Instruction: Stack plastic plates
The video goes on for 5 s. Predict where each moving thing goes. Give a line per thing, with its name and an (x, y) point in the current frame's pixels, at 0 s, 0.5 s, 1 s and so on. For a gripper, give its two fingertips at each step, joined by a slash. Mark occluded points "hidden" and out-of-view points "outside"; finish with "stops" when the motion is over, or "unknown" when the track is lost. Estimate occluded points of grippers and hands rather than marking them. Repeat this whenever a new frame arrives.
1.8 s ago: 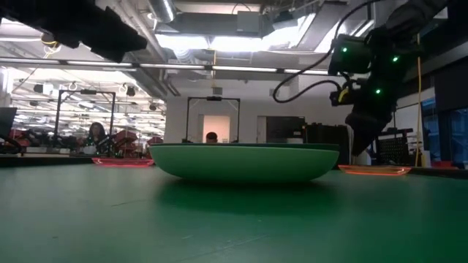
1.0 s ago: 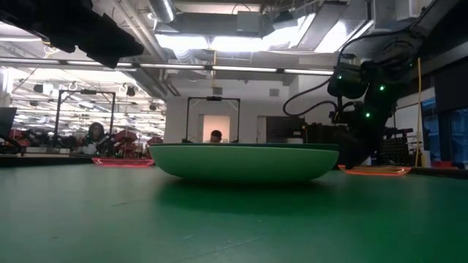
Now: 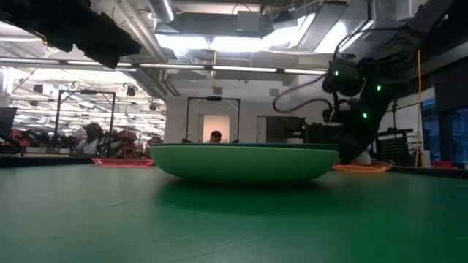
orange translucent plate: (362, 167) (317, 139) (269, 83) (239, 92) (232, 116) hidden hidden hidden hidden hidden hidden
robot's left gripper: (139, 47)/(130, 40) (141, 47)/(132, 40) (141, 47)/(132, 41) (143, 49)/(135, 42) (144, 45)/(137, 39) (144, 45)/(137, 38) (145, 45)/(138, 38) (147, 46)/(141, 40) stops
robot's right gripper: (344, 160)/(344, 160) (312, 127)/(312, 127) (275, 63)/(275, 63) (253, 43)/(253, 43) (245, 96)/(244, 96) (252, 84)/(250, 89) (266, 81)/(275, 81) (271, 115)/(281, 118) (267, 140)/(277, 144) (249, 153)/(259, 159) (252, 157)/(257, 160)

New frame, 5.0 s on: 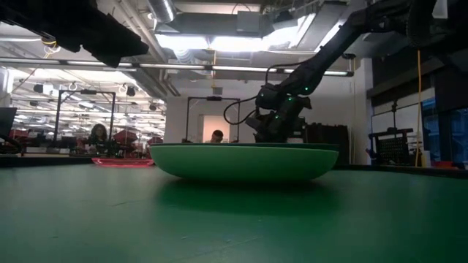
blue translucent plate: hidden hidden hidden hidden hidden (247, 117) (242, 123) (236, 130) hidden hidden hidden
robot's left gripper: (147, 48)/(140, 42) (147, 48)/(140, 42) (147, 48)/(140, 42) (147, 48)/(140, 42) (146, 48)/(139, 41) (146, 48)/(139, 41) (148, 49)/(141, 43) (151, 51)/(146, 46) (163, 60)/(159, 55) (149, 109)/(152, 111) (134, 147)/(137, 152)
robot's right gripper: (252, 157)/(257, 160) (257, 160)/(258, 160) (254, 161)/(259, 163) (257, 162)/(258, 163) (256, 147)/(256, 147) (259, 113)/(259, 113) (247, 104)/(247, 104) (239, 113)/(239, 114) (238, 127)/(238, 132) (259, 45)/(252, 57) outside

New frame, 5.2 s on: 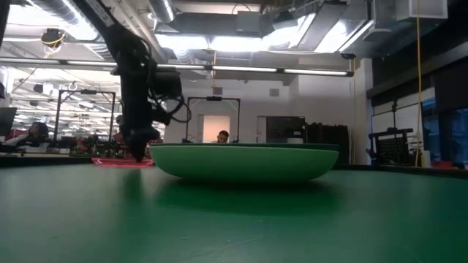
pink translucent plate: (123, 162) (123, 162) (138, 151) (179, 122) (210, 107) (220, 124) (230, 142) (232, 145) stops
robot's left gripper: (136, 155)/(140, 160) (134, 163)/(135, 165) (140, 153)/(140, 153) (167, 117)/(167, 117) (192, 69)/(192, 69) (199, 98)/(199, 98) (199, 97)/(192, 96) (177, 74)/(168, 70) (174, 44)/(169, 40) (144, 45)/(140, 41) (121, 44)/(117, 40)
robot's right gripper: outside outside outside outside outside outside outside outside outside/(286, 5) (329, 36)/(321, 46) (359, 55)/(356, 58)

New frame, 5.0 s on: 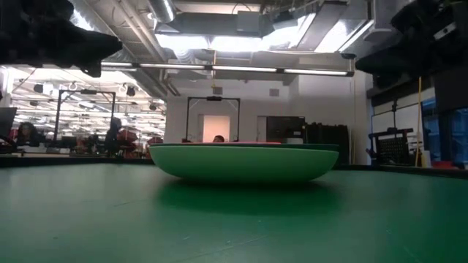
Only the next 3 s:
robot's left gripper: (121, 44)/(117, 40) (118, 49)/(116, 47) (117, 57)/(115, 55) stops
robot's right gripper: (359, 55)/(356, 58) (374, 60)/(373, 62) stops

